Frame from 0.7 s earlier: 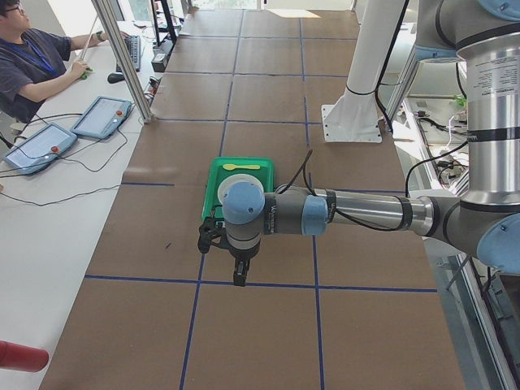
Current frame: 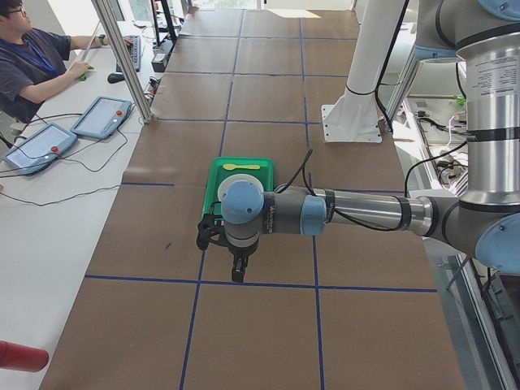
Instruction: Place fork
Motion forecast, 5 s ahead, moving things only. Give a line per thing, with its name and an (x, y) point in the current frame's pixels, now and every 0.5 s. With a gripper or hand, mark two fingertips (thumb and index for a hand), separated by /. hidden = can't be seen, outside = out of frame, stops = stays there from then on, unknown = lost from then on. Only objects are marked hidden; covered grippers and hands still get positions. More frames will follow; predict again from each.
pale green plastic fork: hidden (241, 197) (241, 197) (241, 197) (241, 197) (241, 197) (241, 197) (241, 197) (241, 198) (238, 204) (236, 209)
robot gripper: (237, 282)/(239, 276) (225, 240)/(227, 234) (225, 217)/(226, 212) (232, 206)/(233, 202) (238, 201)/(239, 197) (241, 203)/(242, 198) (244, 204)/(245, 200) (245, 202)/(246, 199) (245, 201)/(246, 198) (244, 207)/(244, 204) (242, 214)/(243, 210)
hand on the left: (83, 62)/(93, 69) (85, 65)/(93, 73) (94, 68)/(101, 74) (107, 71)/(115, 75) (116, 73)/(123, 76) (116, 73)/(123, 76) (116, 73)/(123, 76) (116, 73)/(123, 76) (115, 73)/(123, 75) (108, 69)/(116, 73) (102, 65)/(110, 70)

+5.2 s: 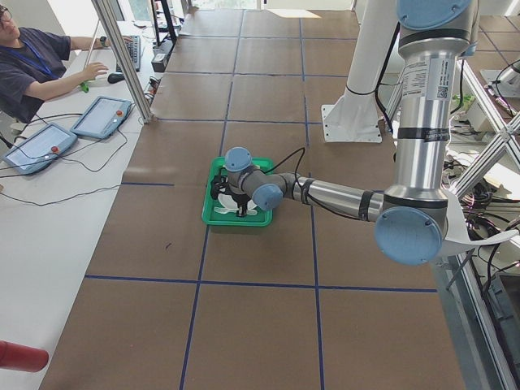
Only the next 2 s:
robot gripper: (241, 216)/(242, 212) (242, 221)/(243, 217) (237, 240)/(238, 235) (228, 268)/(230, 263) (223, 286)/(224, 280)
hand on the left: (99, 64)/(108, 69) (90, 76)/(98, 81) (84, 77)/(91, 82) (79, 72)/(86, 77) (76, 69)/(83, 73)

